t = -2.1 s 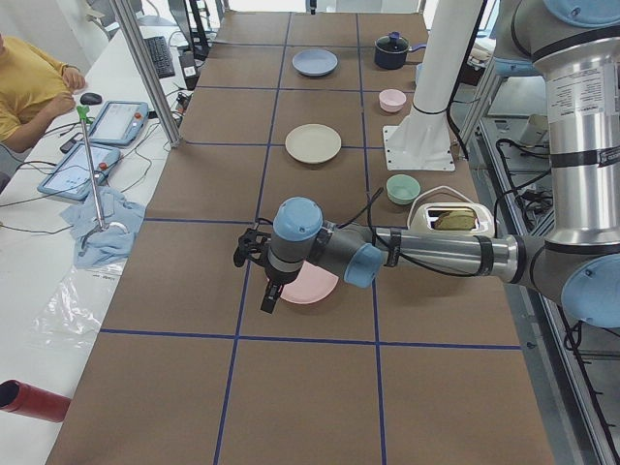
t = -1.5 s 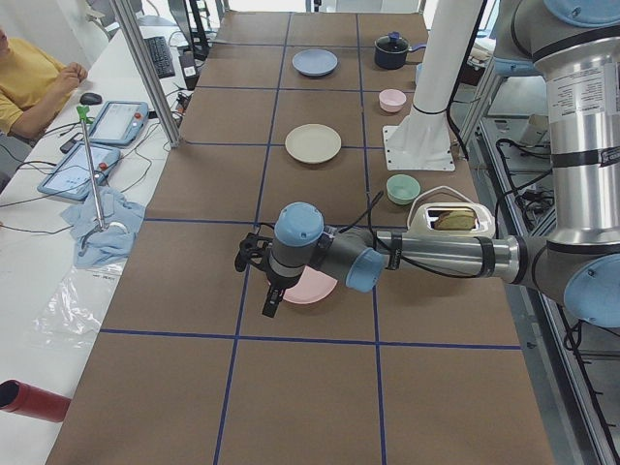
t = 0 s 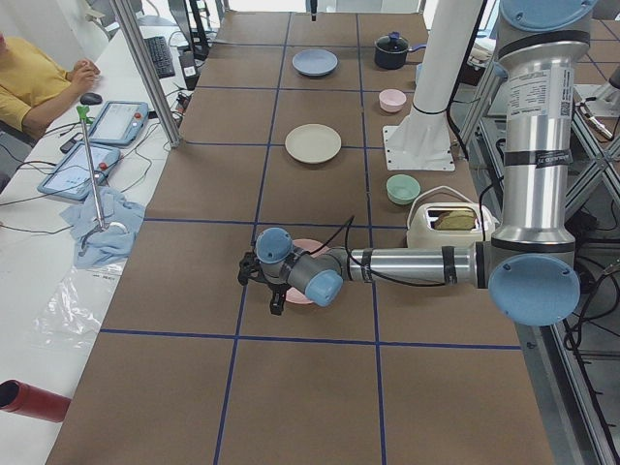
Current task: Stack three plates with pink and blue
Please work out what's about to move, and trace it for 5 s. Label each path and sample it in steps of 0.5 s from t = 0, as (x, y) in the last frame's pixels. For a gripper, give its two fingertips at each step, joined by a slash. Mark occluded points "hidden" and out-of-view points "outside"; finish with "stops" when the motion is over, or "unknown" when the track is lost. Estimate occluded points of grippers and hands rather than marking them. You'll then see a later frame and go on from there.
pink plate: (305, 272) (305, 272) (305, 272) (305, 270) (304, 264) (302, 257) (294, 200) (292, 153) (304, 138) (310, 132) (311, 133)
robot's left gripper: (281, 308)/(288, 280) (287, 309)/(292, 286) (289, 306)/(292, 292) (290, 305)/(292, 296) (290, 304)/(292, 294) (293, 293)/(293, 291) (281, 238)/(281, 236) (291, 170)/(291, 169) (304, 153)/(304, 152) stops

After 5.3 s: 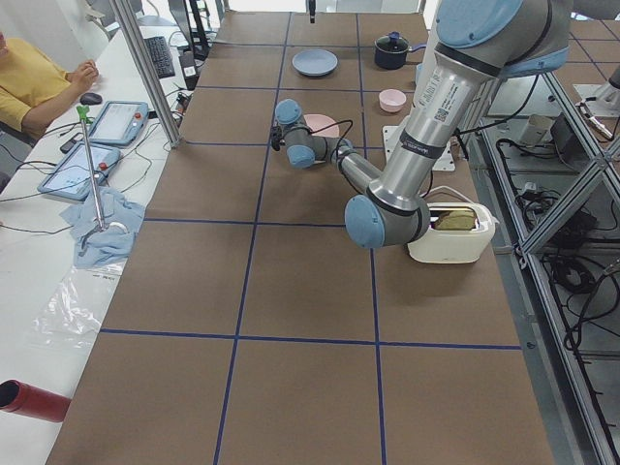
blue plate: (315, 62) (315, 62) (315, 62) (315, 62) (315, 62) (313, 63) (310, 64) (307, 81) (305, 103) (302, 126) (306, 129)
robot's left gripper: (310, 155)/(310, 154) (313, 158)/(313, 149) (310, 155)/(311, 133) (306, 155)/(307, 133) (305, 155)/(306, 132) (304, 154)/(305, 132) (303, 154)/(304, 132) (303, 157)/(304, 134) (297, 169)/(299, 146) stops
robot's right gripper: (314, 23)/(314, 18) (313, 24)/(313, 18) (307, 33)/(308, 27) (307, 46)/(307, 41) (309, 52)/(310, 47) (311, 53)/(312, 49) (313, 52)/(313, 52) (303, 49)/(303, 49) (291, 75)/(291, 75) (307, 111)/(307, 111) (312, 115)/(313, 115)

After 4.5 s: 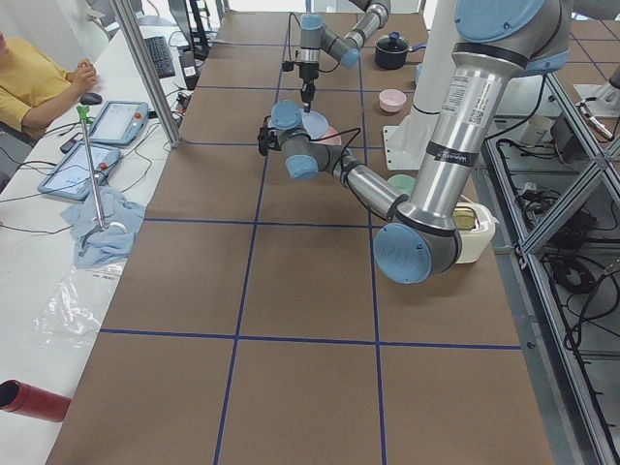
blue plate: (302, 127) (306, 129) (310, 132) (313, 135) stops
robot's left gripper: (296, 172)/(297, 148) (295, 171)/(297, 147) (296, 170)/(297, 147) (296, 170)/(297, 147) (296, 170)/(297, 146) (288, 180)/(291, 156) (266, 229)/(276, 204) (238, 303)/(255, 275) (226, 333)/(244, 301) (225, 328)/(242, 296) (227, 327)/(243, 295)
robot's right gripper: (307, 111)/(307, 111) (312, 115)/(313, 115) (316, 115)/(316, 115) (319, 117)/(320, 116) (318, 118)/(320, 116) (310, 99)/(316, 95) (297, 66)/(302, 60) (293, 29)/(294, 21) (299, 14)/(300, 6) stops

